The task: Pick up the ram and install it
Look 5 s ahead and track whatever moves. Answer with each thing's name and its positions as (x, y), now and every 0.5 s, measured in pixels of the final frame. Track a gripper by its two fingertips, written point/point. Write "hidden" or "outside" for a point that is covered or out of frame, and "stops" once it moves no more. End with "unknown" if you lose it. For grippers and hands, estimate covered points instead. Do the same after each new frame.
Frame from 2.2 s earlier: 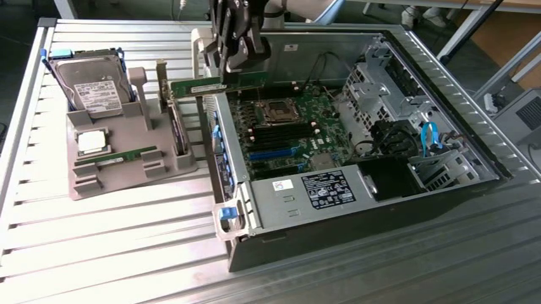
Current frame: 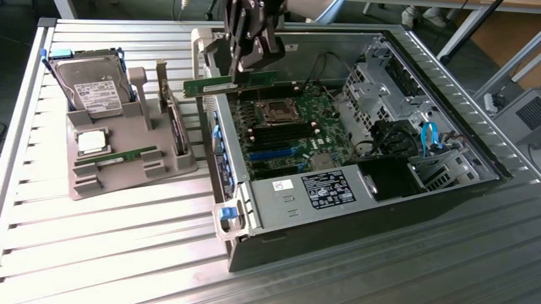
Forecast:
green RAM stick: (231, 84) (234, 84) (238, 84) (243, 84) (247, 84) (252, 83) (257, 83) (261, 83) (265, 83) (271, 82) (280, 82)
gripper: (238, 78)/(238, 78) (241, 78)/(242, 78) (246, 77)/(246, 78) (250, 77)/(251, 78) (255, 77)/(255, 78) (258, 77)/(258, 77) (262, 77)/(263, 77) (267, 76)/(267, 77) (272, 76)/(272, 77) (278, 76)/(279, 76) (284, 75)/(284, 76)

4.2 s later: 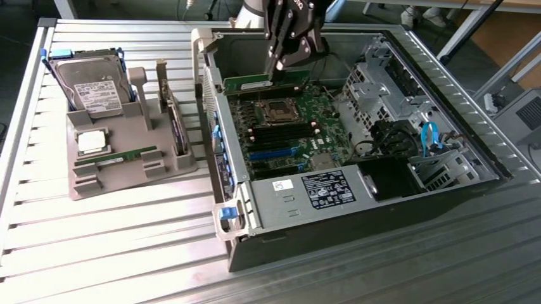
green RAM stick: (266, 83) (275, 82) (284, 82) (292, 81) (300, 81) (305, 81) (309, 81) (316, 81) (324, 80) (334, 79) (343, 79)
gripper: (274, 76)/(275, 77) (280, 76)/(280, 76) (289, 75)/(290, 76) (298, 75)/(298, 75) (308, 74)/(309, 75) (312, 74)/(313, 74) (318, 74)/(318, 74) (326, 73)/(326, 74) (334, 73)/(335, 73) (345, 72)/(346, 73) (353, 72)/(354, 72)

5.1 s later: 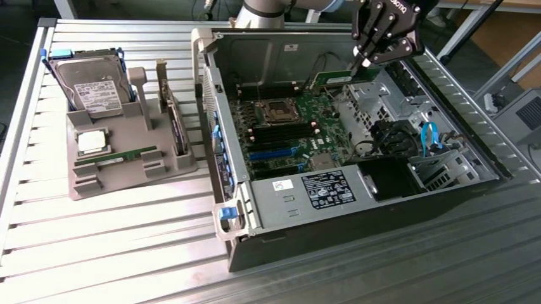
green RAM stick: (345, 79) (351, 79) (358, 80) (362, 80) (362, 79) (363, 79) (362, 80) (361, 81) (360, 82) stops
gripper: (355, 72)/(355, 72) (364, 71)/(364, 72) (368, 71)/(368, 72) (371, 72)/(372, 72) (371, 71)/(372, 72) (370, 72)/(370, 73) (368, 74)/(368, 75) (367, 75)/(367, 76) stops

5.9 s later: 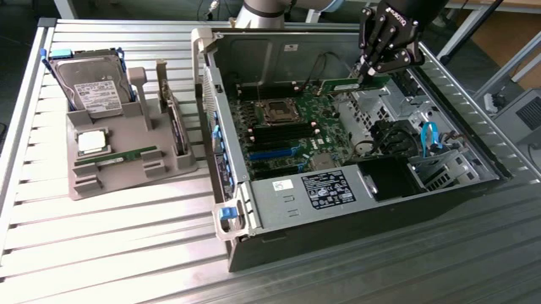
green RAM stick: (354, 85) (352, 86) (351, 87) (349, 88) (348, 88) (347, 88) (346, 88) stops
gripper: (361, 79)/(361, 80) (359, 80)/(360, 81) (358, 81)/(358, 81) (356, 82)/(356, 82) (354, 82)/(355, 83) (354, 82)/(354, 82) (353, 82)/(353, 83) stops

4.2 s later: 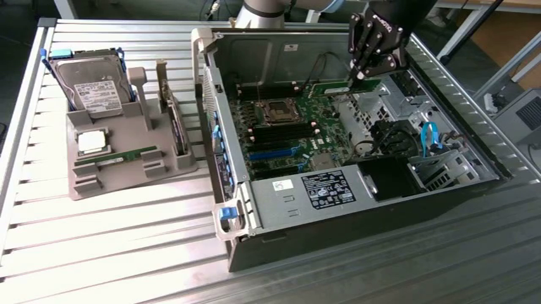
green RAM stick: (344, 89) (343, 89) (342, 89) (340, 89) (339, 89) (338, 89) (336, 90) (334, 90) stops
gripper: (351, 83)/(352, 83) (349, 83)/(350, 84) (348, 83)/(349, 84) (347, 84)/(347, 84) (346, 84)/(346, 84) (344, 83)/(344, 84) (342, 84)/(342, 84) (340, 85)/(340, 85) stops

